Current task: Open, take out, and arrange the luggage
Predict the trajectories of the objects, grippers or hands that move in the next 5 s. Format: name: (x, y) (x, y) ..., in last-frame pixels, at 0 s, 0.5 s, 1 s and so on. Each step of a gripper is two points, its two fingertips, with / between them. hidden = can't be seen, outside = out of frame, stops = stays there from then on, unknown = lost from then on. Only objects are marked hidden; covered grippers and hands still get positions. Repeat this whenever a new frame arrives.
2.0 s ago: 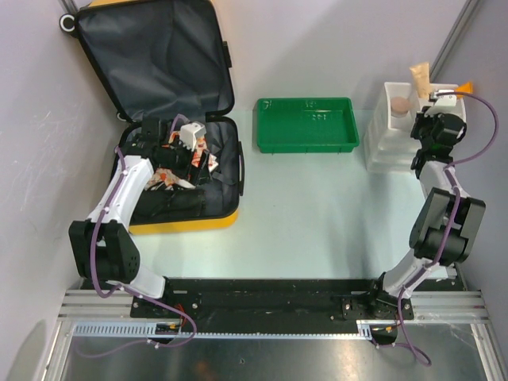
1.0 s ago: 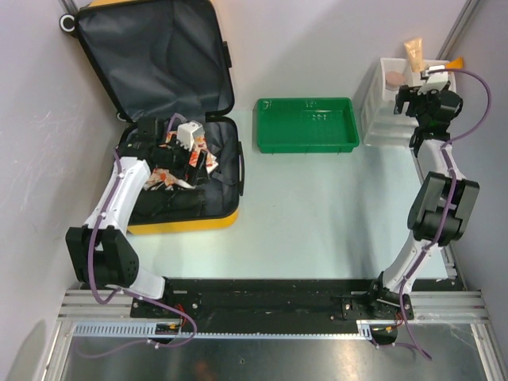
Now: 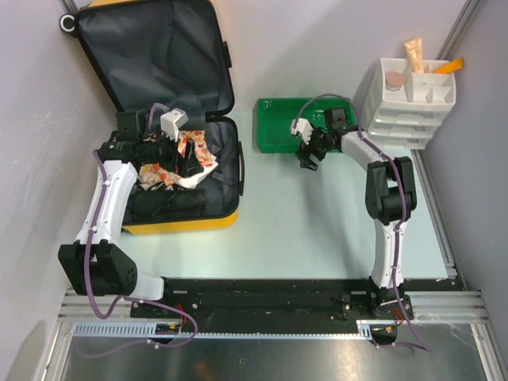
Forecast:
green plastic tray: (306, 125) (306, 125) (306, 125) (302, 143) (295, 172) stops
robot's left gripper: (183, 158)/(202, 168) (192, 168)/(208, 178) (176, 157)/(197, 168) (169, 158)/(191, 168) (173, 151)/(192, 165) (193, 148)/(205, 168) (193, 152)/(198, 161) (190, 148)/(197, 159) (185, 151)/(194, 169) (188, 153)/(191, 159) (191, 152)/(191, 152)
robot's right gripper: (301, 166)/(307, 146) (295, 161)/(300, 141) (304, 159)/(307, 140) (303, 175)/(302, 173) (293, 203)/(293, 201) (294, 210)/(296, 195) (288, 178)/(298, 166) (263, 145)/(277, 141) (261, 145)/(276, 141) (260, 145)/(275, 143) (253, 137)/(267, 138)

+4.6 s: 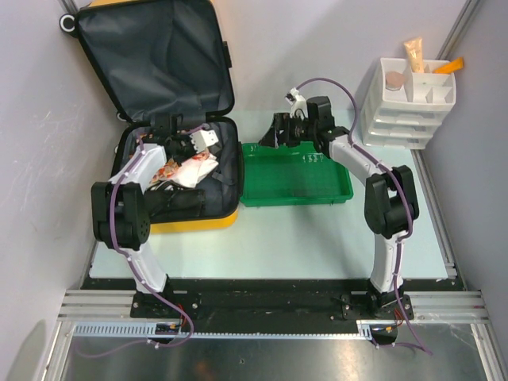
floral print cloth: (172, 155) (176, 156) (205, 159) (220, 165) (231, 168) (240, 168) (284, 168) (296, 171) (299, 173) stops
robot's left gripper: (189, 154)/(190, 156) (192, 148)/(192, 148) (224, 153)/(224, 153) (247, 165)/(247, 165) (249, 167)/(249, 167) (245, 161)/(252, 177) (220, 149)/(235, 170) (191, 153)/(211, 167) (183, 161)/(204, 173) (184, 159)/(204, 171) (187, 166)/(205, 178)
robot's right gripper: (259, 144)/(273, 142) (252, 135)/(265, 137) (243, 134)/(255, 143) (255, 146)/(266, 161) (245, 146)/(253, 159) (252, 154)/(252, 154) (300, 158)/(300, 158) (315, 170)/(323, 173) (311, 161)/(328, 166) (310, 155)/(329, 159) (311, 149)/(332, 152)

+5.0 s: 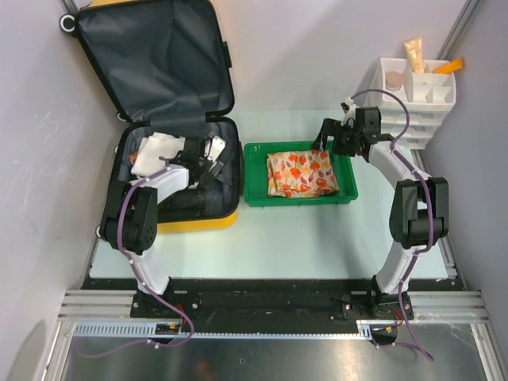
robot's left gripper: (187, 165)/(205, 178) (194, 166)/(201, 171) (196, 163)/(196, 163) (199, 151)/(199, 151) (199, 149)/(199, 149) (198, 150)/(198, 150) (199, 150)/(199, 150) (199, 150)/(199, 150) (197, 149)/(197, 149) (195, 147)/(195, 147) (196, 152)/(196, 152)
robot's right gripper: (311, 148)/(331, 151) (297, 148)/(316, 150) (270, 145)/(287, 146) (231, 148)/(242, 152) (216, 148)/(226, 154) (218, 152)/(231, 155) (191, 154)/(204, 157) (188, 161)/(203, 168) (184, 162)/(200, 171) (185, 160)/(203, 166) (186, 163)/(202, 165)

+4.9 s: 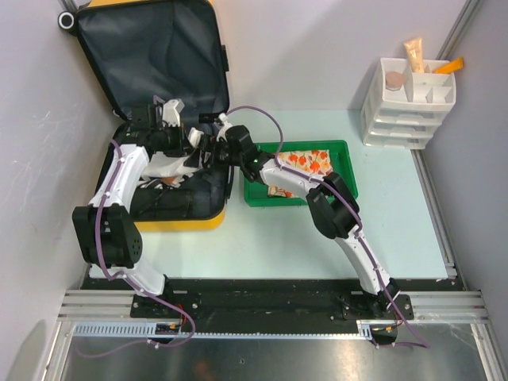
white towel: (171, 158) (174, 157) (186, 154) (231, 148) (289, 155) (298, 167) stops
robot's left gripper: (196, 152)/(196, 152) (197, 154)/(197, 154) (182, 136)/(203, 136) (181, 135)/(201, 134) (184, 134)/(203, 134) (180, 146)/(201, 147) (157, 152)/(178, 157) (170, 153)/(185, 159) (167, 156)/(176, 158) (165, 157)/(174, 159) (171, 152)/(171, 152)
robot's right gripper: (186, 163)/(202, 165) (191, 163)/(198, 163) (201, 151)/(202, 151) (249, 142)/(250, 142) (307, 155)/(308, 154) (323, 176)/(325, 177) (329, 162)/(346, 161) (316, 155)/(333, 153) (321, 157)/(338, 157) (320, 156)/(337, 156) (315, 155)/(332, 156)

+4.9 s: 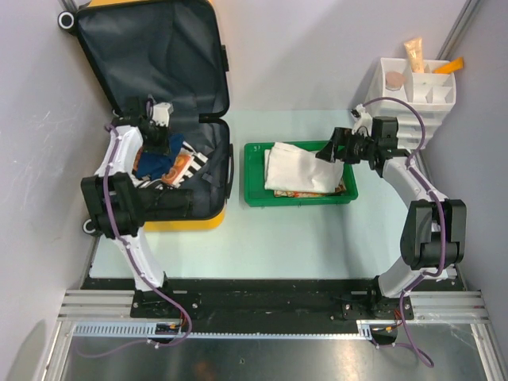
navy blue cloth: (159, 156) (208, 154) (224, 160) (245, 161) (266, 163) (285, 165) stops
orange patterned towel: (158, 162) (158, 162) (158, 162) (158, 162) (158, 162) (158, 162) (158, 162) (156, 163) (157, 161) (160, 156) (183, 147)
robot's left gripper: (170, 154)/(170, 154) (207, 146)/(207, 146) (240, 157)/(240, 157) (243, 161)/(243, 161) (224, 157)/(241, 159) (196, 158)/(216, 159) (166, 158)/(185, 163) (165, 173)/(182, 181) (169, 174)/(177, 178) (174, 167)/(174, 167) (195, 145)/(195, 145)
robot's right gripper: (316, 155)/(333, 156) (303, 152)/(318, 157) (254, 146)/(267, 156) (235, 143)/(247, 156) (251, 152)/(251, 153) (300, 158)/(301, 159) (300, 154)/(312, 159) (306, 136)/(320, 139) (306, 135)/(319, 139) (300, 136)/(313, 139) (274, 136)/(286, 143)

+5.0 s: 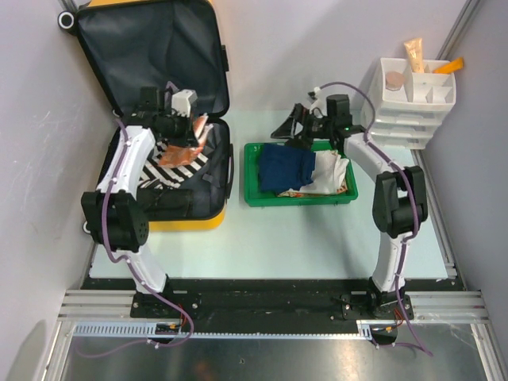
orange patterned towel: (183, 147) (220, 159) (224, 159) (226, 158) (227, 159) (231, 158) (282, 162) (292, 166) stops
black and white striped cloth: (167, 167) (167, 167) (167, 167) (167, 167) (167, 167) (167, 167) (167, 167) (167, 167) (167, 167) (167, 166) (182, 160)
robot's left gripper: (198, 145)/(198, 145) (246, 156)/(246, 156) (250, 153)/(250, 153) (251, 152)/(251, 152) (253, 155)/(253, 155) (244, 156)/(257, 158) (207, 150)/(227, 153) (185, 159)/(202, 167) (180, 163)/(193, 173) (185, 165)/(185, 165) (191, 149)/(191, 149)
robot's right gripper: (272, 136)/(284, 145) (239, 141)/(253, 153) (242, 135)/(253, 148) (245, 136)/(255, 150) (243, 136)/(252, 148) (255, 146)/(255, 147) (309, 155)/(309, 155) (316, 165)/(324, 170) (317, 150)/(329, 155) (298, 134)/(311, 138) (271, 136)/(284, 140)

